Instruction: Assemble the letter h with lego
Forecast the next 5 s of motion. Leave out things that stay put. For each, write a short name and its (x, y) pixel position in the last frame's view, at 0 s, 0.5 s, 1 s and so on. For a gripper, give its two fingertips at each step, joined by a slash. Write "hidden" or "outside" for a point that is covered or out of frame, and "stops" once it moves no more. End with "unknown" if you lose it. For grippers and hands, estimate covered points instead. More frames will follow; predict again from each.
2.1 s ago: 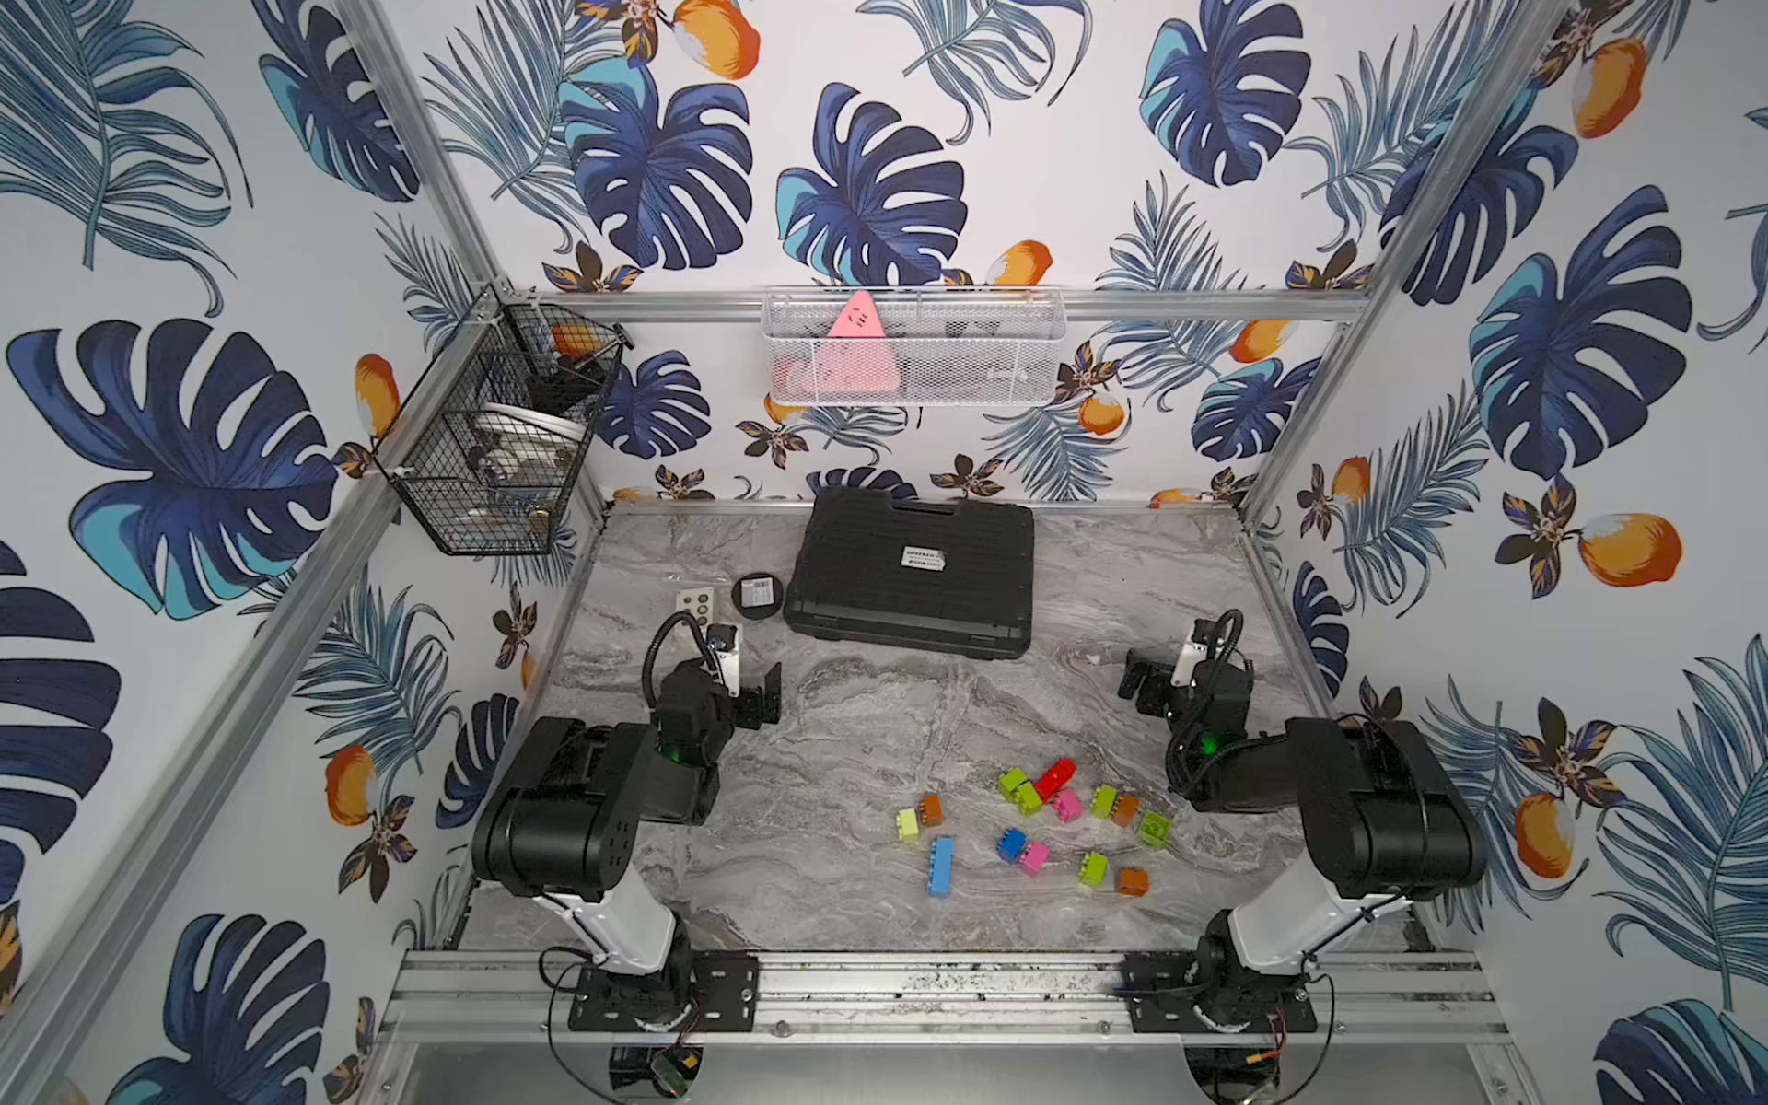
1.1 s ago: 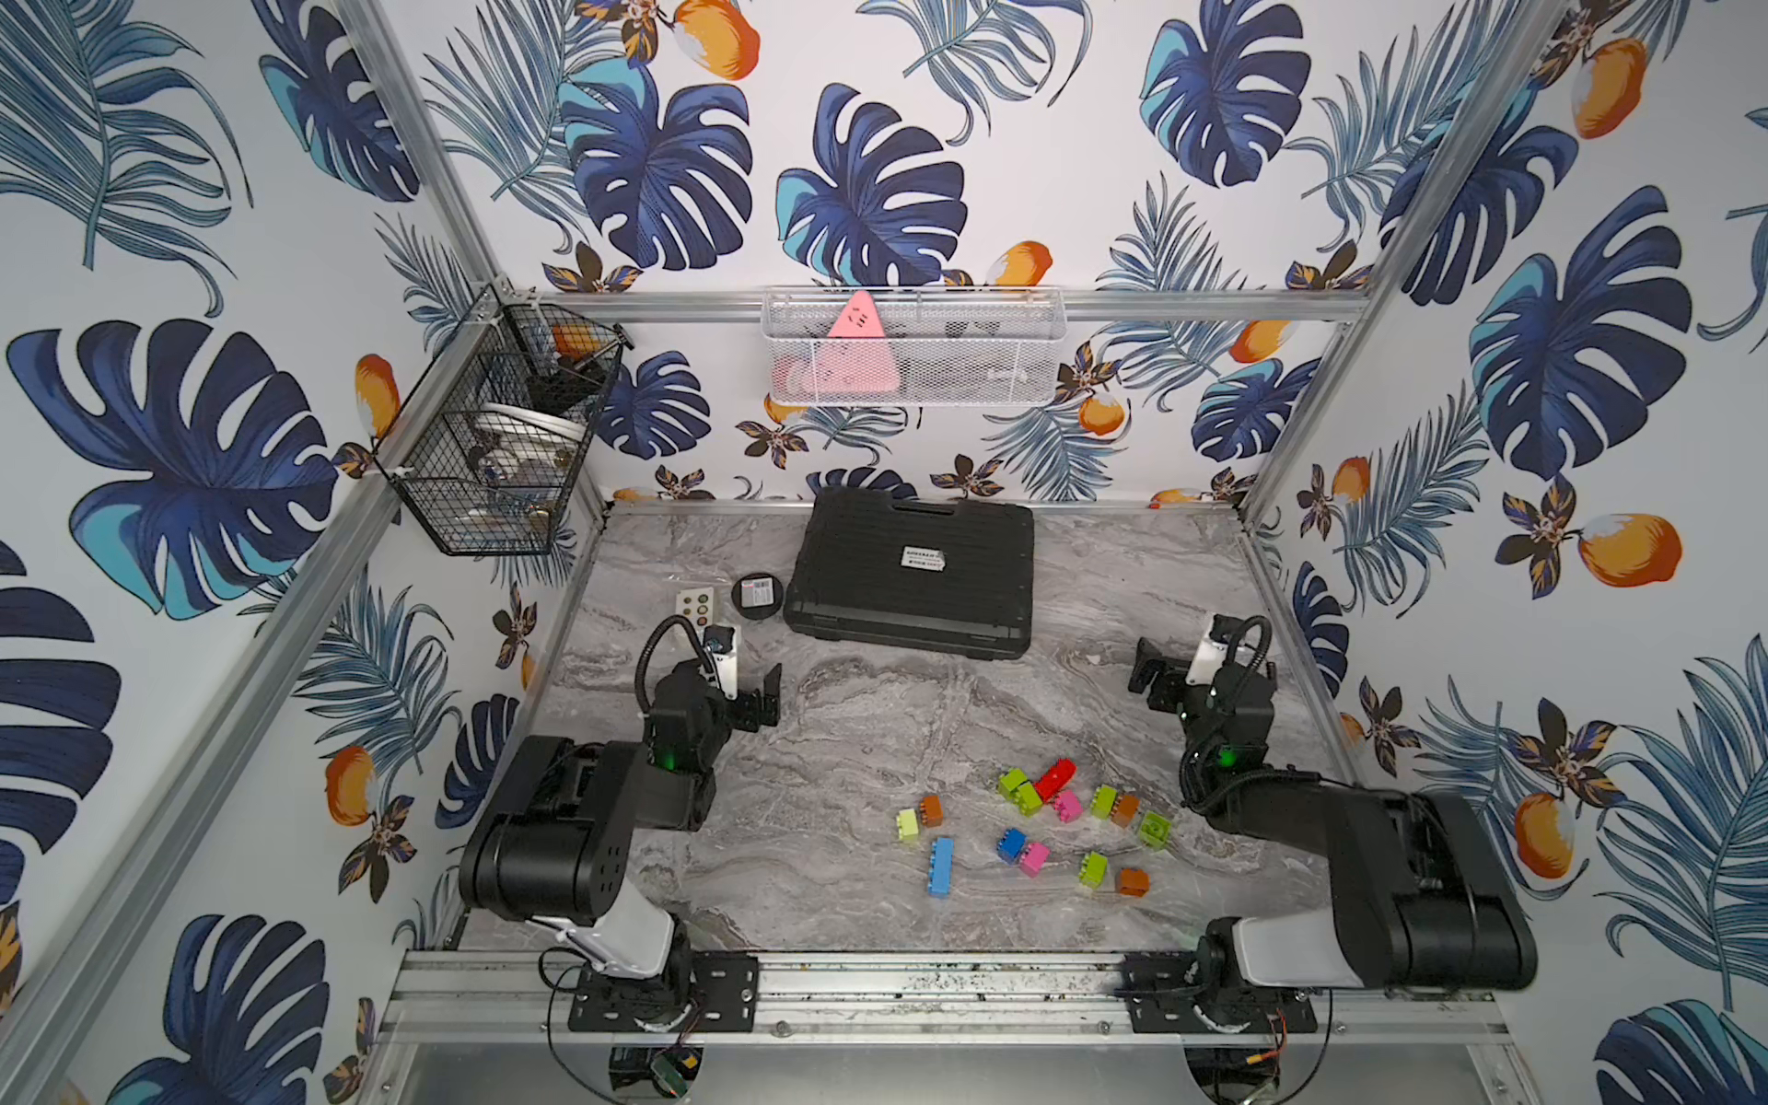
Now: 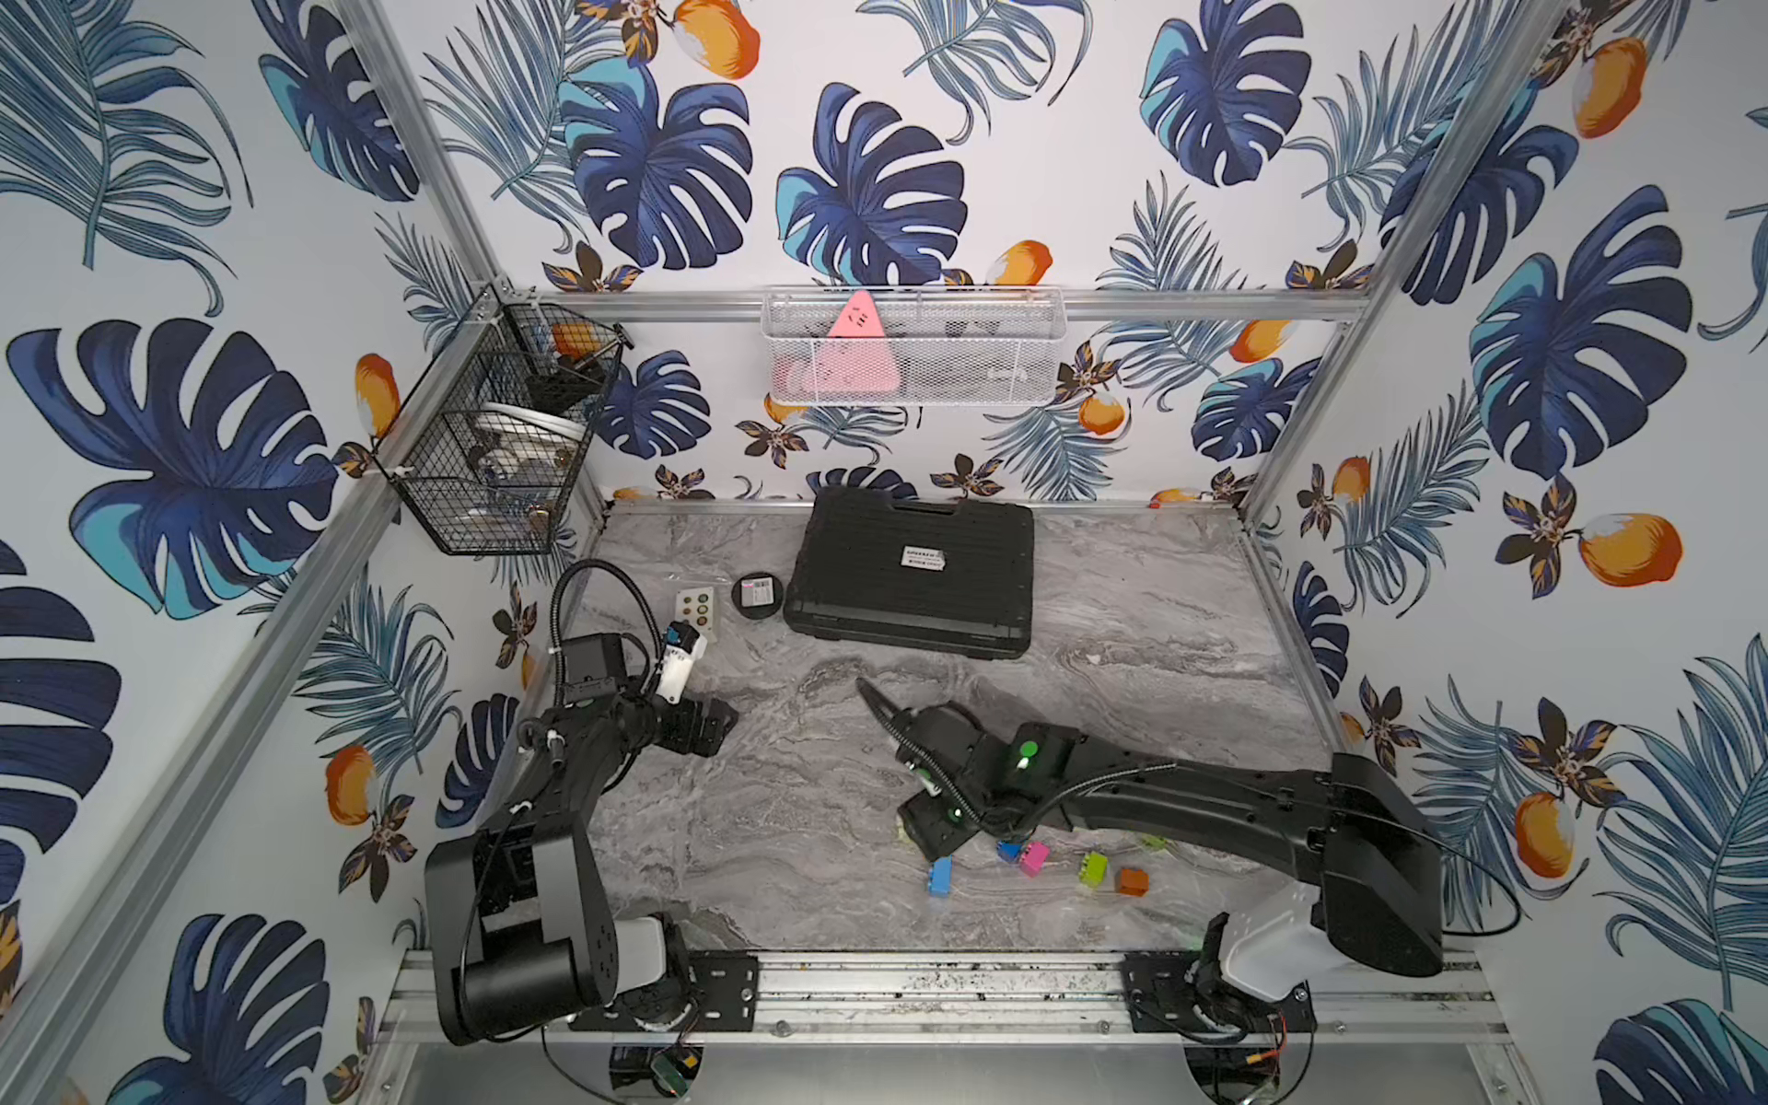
pale lime lego brick: (906, 823) hidden hidden (887, 785) (862, 721) (837, 724) (831, 718) (829, 718) hidden (848, 768) (848, 768)
left gripper: (738, 713)/(721, 743) (738, 713)/(721, 743) (739, 703)/(720, 733) (758, 671)/(735, 697) (823, 693)/(807, 714) (848, 704)/(834, 732) (840, 707)/(829, 729) (845, 715)/(826, 735) (857, 757)/(833, 776) (859, 756)/(834, 776) (828, 732)/(803, 754)
right gripper: (920, 848)/(901, 812) (917, 842)/(901, 812) (912, 833)/(898, 808) (892, 798)/(885, 775) (854, 733)/(871, 713) (831, 738)/(848, 715) (826, 735)/(848, 710) (867, 782)/(901, 771) (932, 828)/(931, 794) stops

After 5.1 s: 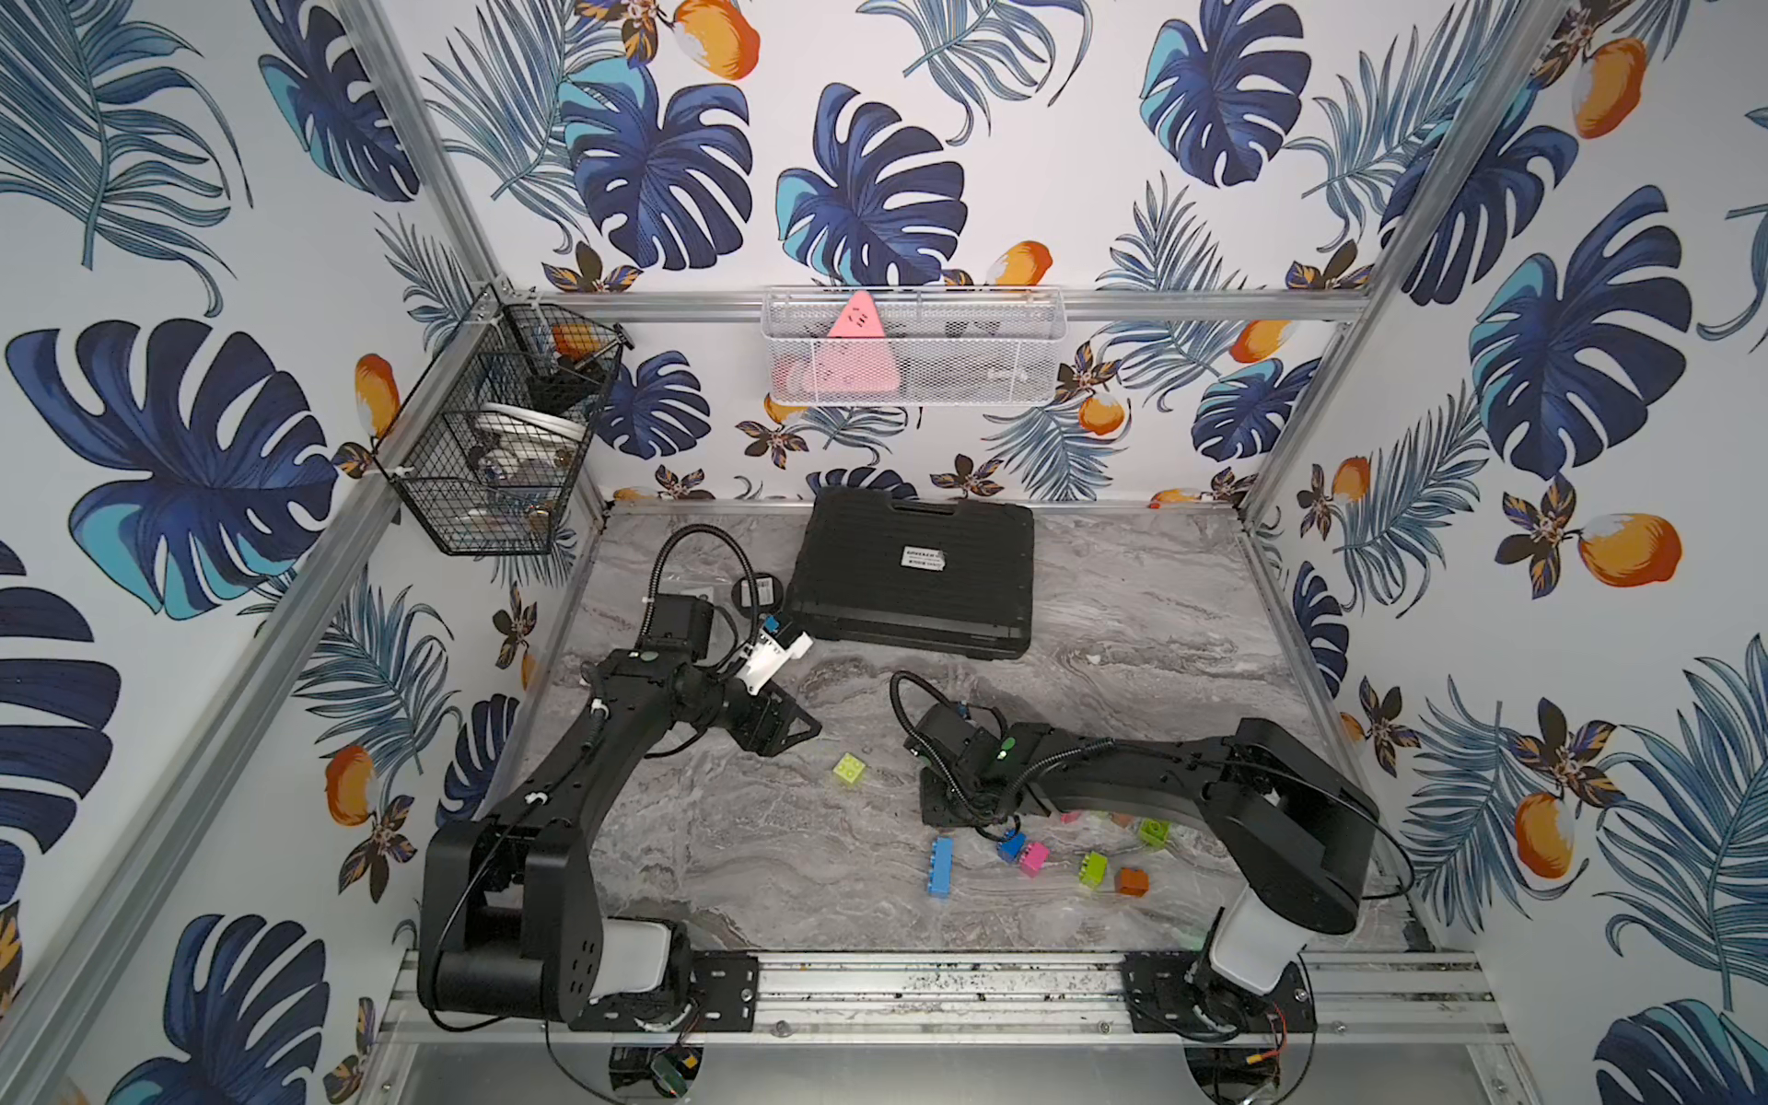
orange lego brick: hidden (901, 765) (871, 754) (872, 754) (867, 754) hidden hidden (917, 757) stops
left gripper: (821, 727)/(796, 749) (830, 690)/(840, 732) (870, 741)/(866, 774) (877, 743)/(869, 766) (879, 744)/(870, 768) (923, 749)/(909, 768) (849, 728)/(836, 748) (775, 707)/(764, 729) (732, 704)/(721, 728) stops
right gripper: (934, 820)/(934, 793) (890, 751)/(912, 769) (858, 738)/(882, 760) (865, 737)/(888, 761) (895, 726)/(922, 750) (1019, 740)/(1039, 715) (963, 745)/(973, 715) (907, 750)/(907, 715) (858, 768)/(848, 733) (851, 784)/(834, 754) (858, 779)/(841, 751)

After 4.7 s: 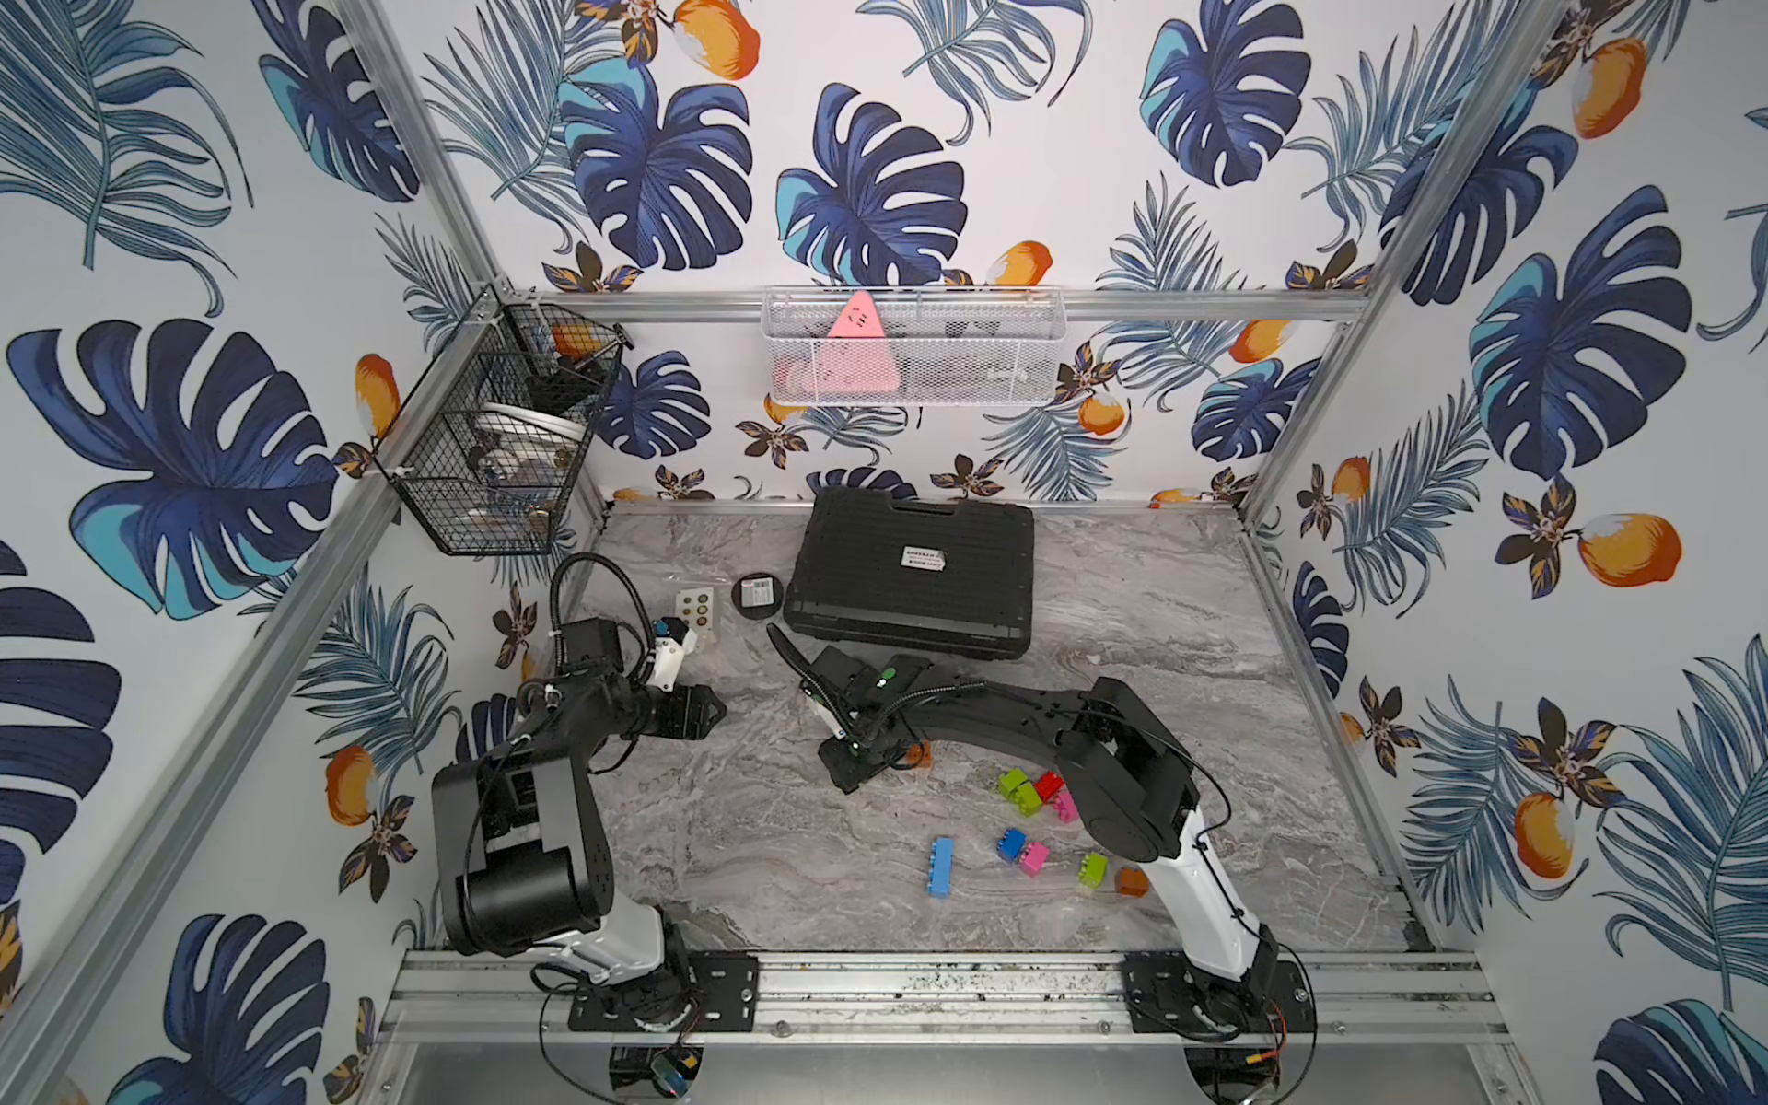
orange lego brick: (917, 757) (917, 757) (917, 757) (917, 757) (917, 757) hidden hidden hidden (1022, 721) hidden hidden
right gripper: (851, 787)/(834, 760) (862, 773)/(845, 746) (898, 749)/(920, 740) (901, 760)/(928, 751) (899, 759)/(927, 751) (900, 755)/(927, 747) (923, 743)/(951, 737) (988, 727)/(1018, 724) (1005, 722)/(1040, 719) (1000, 770)/(1032, 757) (1000, 790)/(1025, 776)

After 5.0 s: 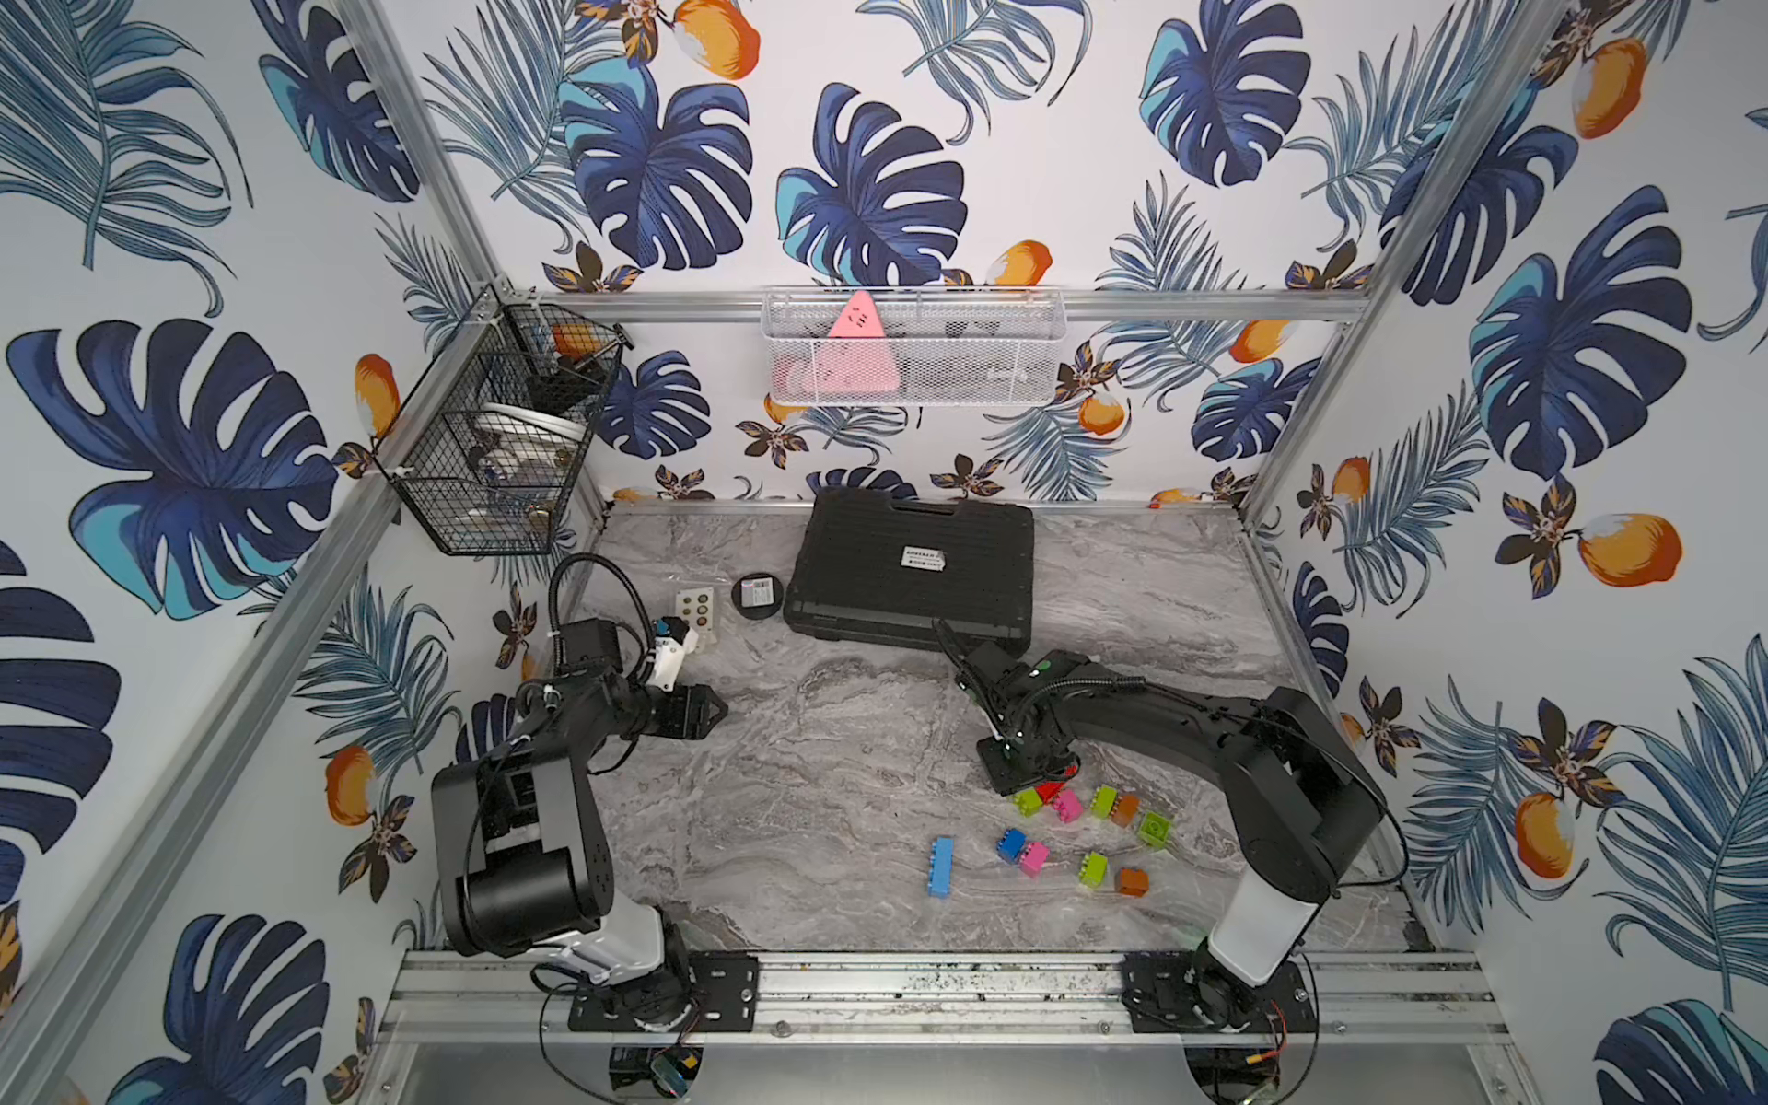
green lego brick: (1028, 798) (1028, 798) (1028, 798) hidden (1028, 798) (1028, 798) (1028, 798) hidden (912, 746) (907, 772) (912, 796)
left gripper: (726, 704)/(716, 727) (729, 693)/(716, 715) (735, 704)/(721, 727) (732, 704)/(718, 727) (730, 707)/(718, 729) (732, 707)/(718, 729) (732, 707)/(718, 729) (732, 707)/(718, 729) (762, 694)/(745, 716) (787, 702)/(766, 722) (790, 715)/(768, 735)
right gripper: (1000, 790)/(1025, 776) (937, 787)/(959, 771) (848, 801)/(859, 773) (884, 818)/(870, 779) (950, 788)/(973, 776) (998, 782)/(1033, 791) (1017, 796)/(1045, 812) (1004, 789)/(1030, 805) (941, 753)/(964, 775) (897, 759)/(922, 777) (898, 785)/(928, 796)

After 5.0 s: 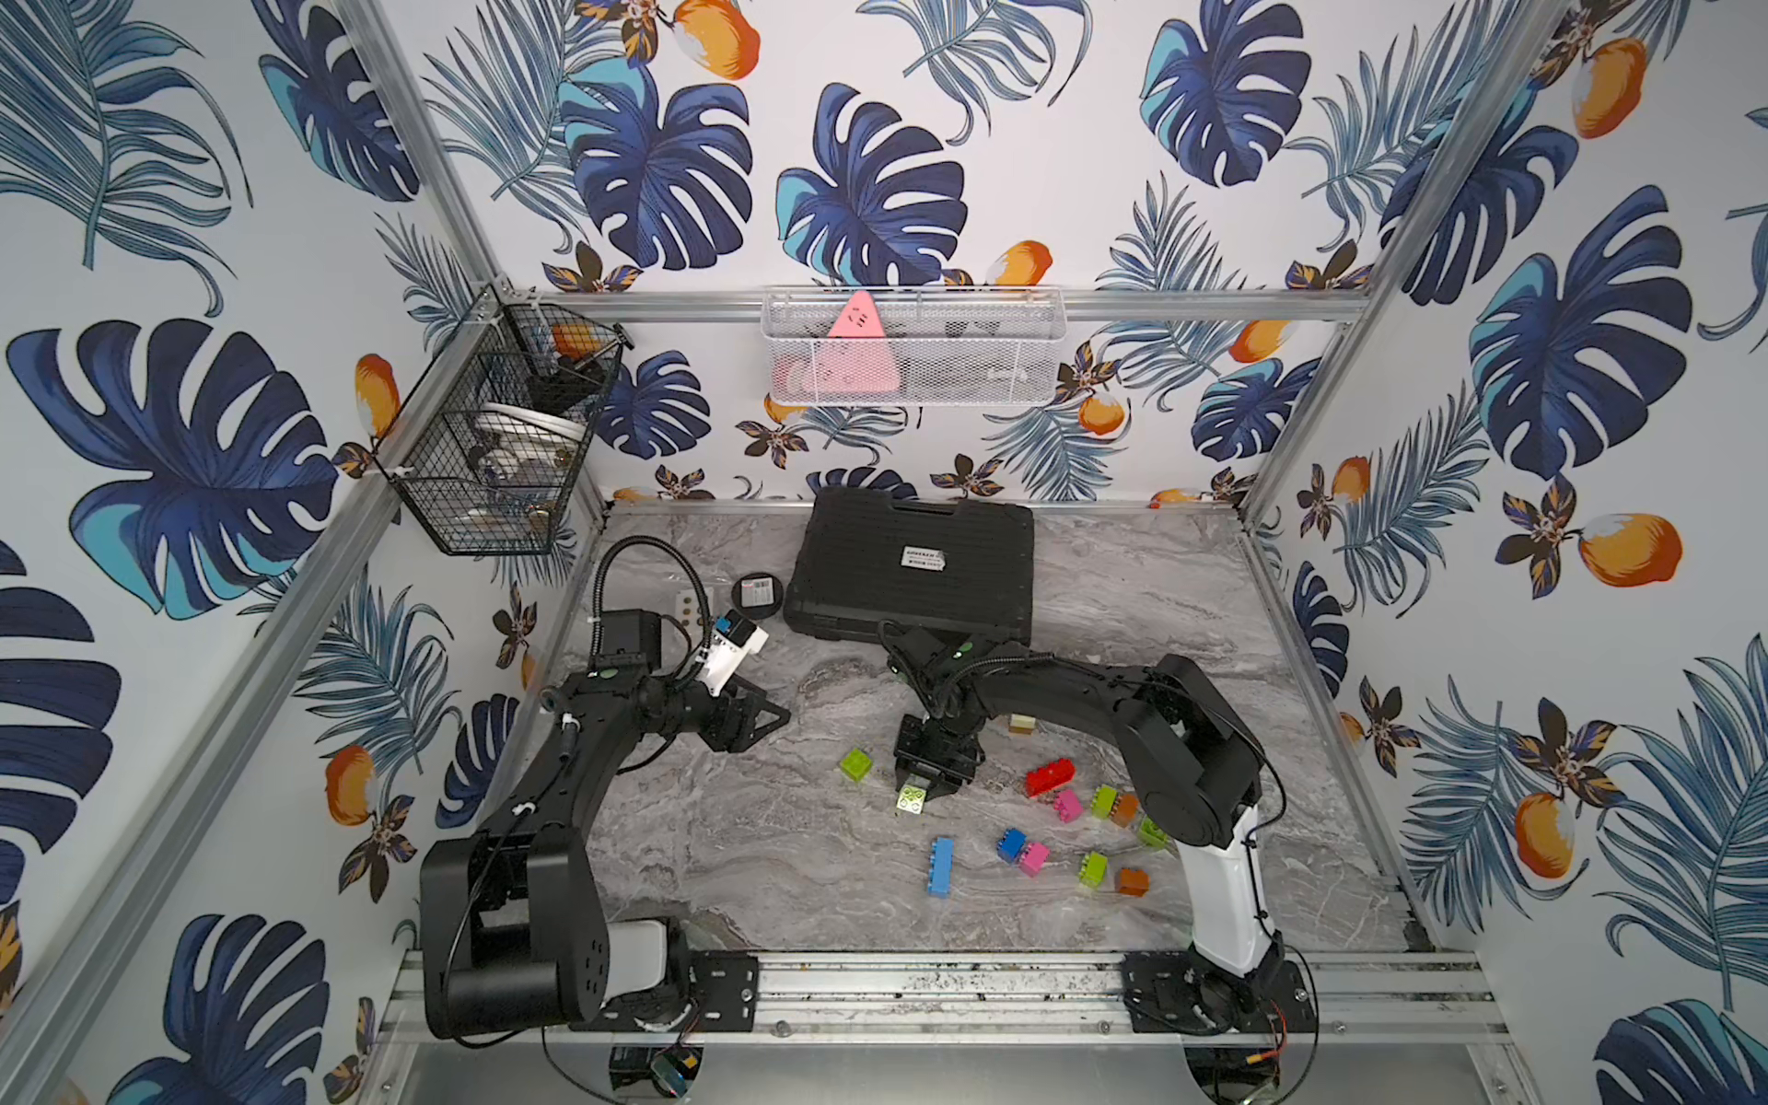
green lego brick: (856, 762) (856, 762) (856, 762) (856, 762) (856, 762) (856, 762) (856, 762) hidden hidden hidden (978, 727)
left gripper: (790, 715)/(768, 735) (784, 718)/(763, 738) (752, 718)/(732, 740) (742, 720)/(722, 743) (740, 721)/(721, 743) (741, 721)/(721, 743) (743, 721)/(723, 743) (735, 718)/(716, 742) stops
right gripper: (898, 785)/(928, 796) (912, 760)/(953, 768) (909, 806)/(907, 779) (918, 813)/(902, 784) (916, 801)/(899, 773) (878, 766)/(862, 741) (862, 770)/(846, 743) (848, 771)/(832, 742) (856, 765)/(848, 738) (895, 751)/(912, 733) (935, 738)/(975, 729)

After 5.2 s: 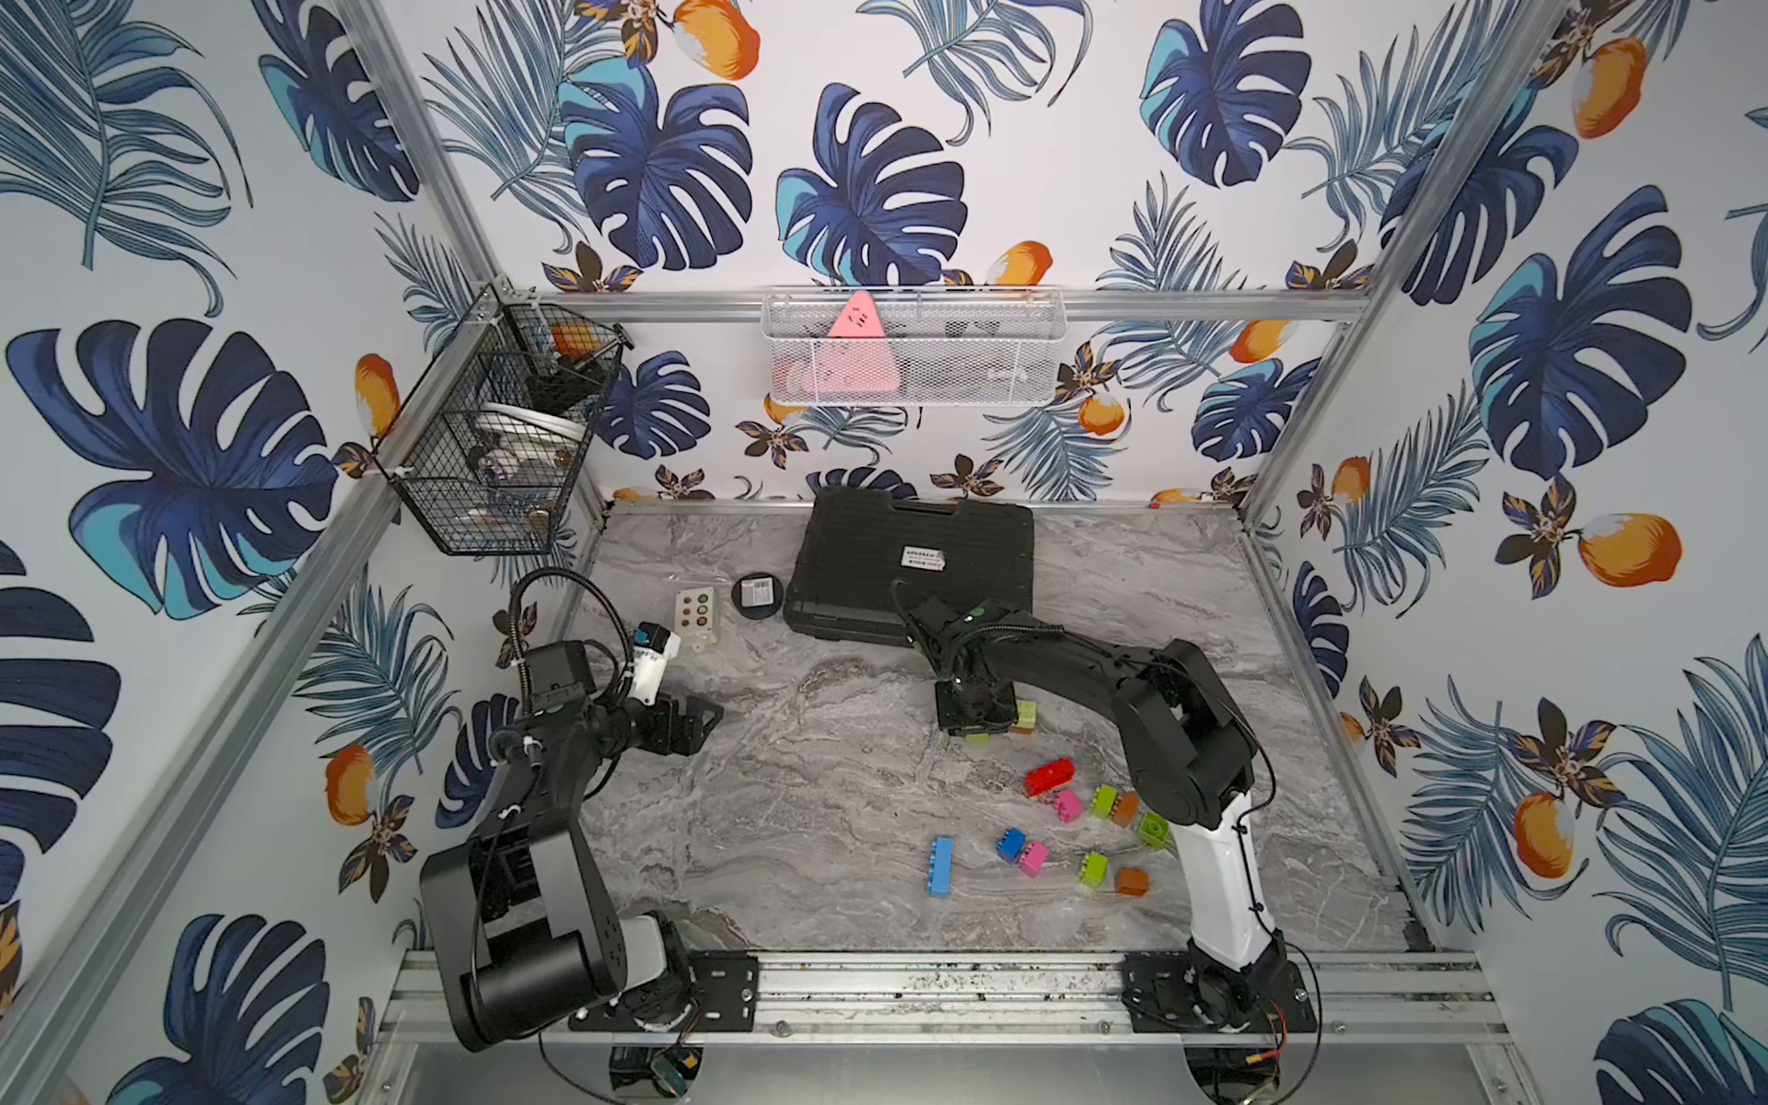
small blue lego brick: (1011, 843) (1011, 843) (1011, 843) (1011, 843) hidden hidden hidden hidden (881, 773) stops
right gripper: (950, 732)/(1000, 727) (970, 763)/(1014, 758) (989, 794)/(1028, 789) (996, 841)/(1030, 826) (988, 854)/(1018, 834) (980, 849)/(1005, 832) (934, 826)/(952, 803) (888, 803)/(900, 774) (902, 803)/(899, 766) (960, 823)/(973, 807) (1010, 839)/(1051, 864)

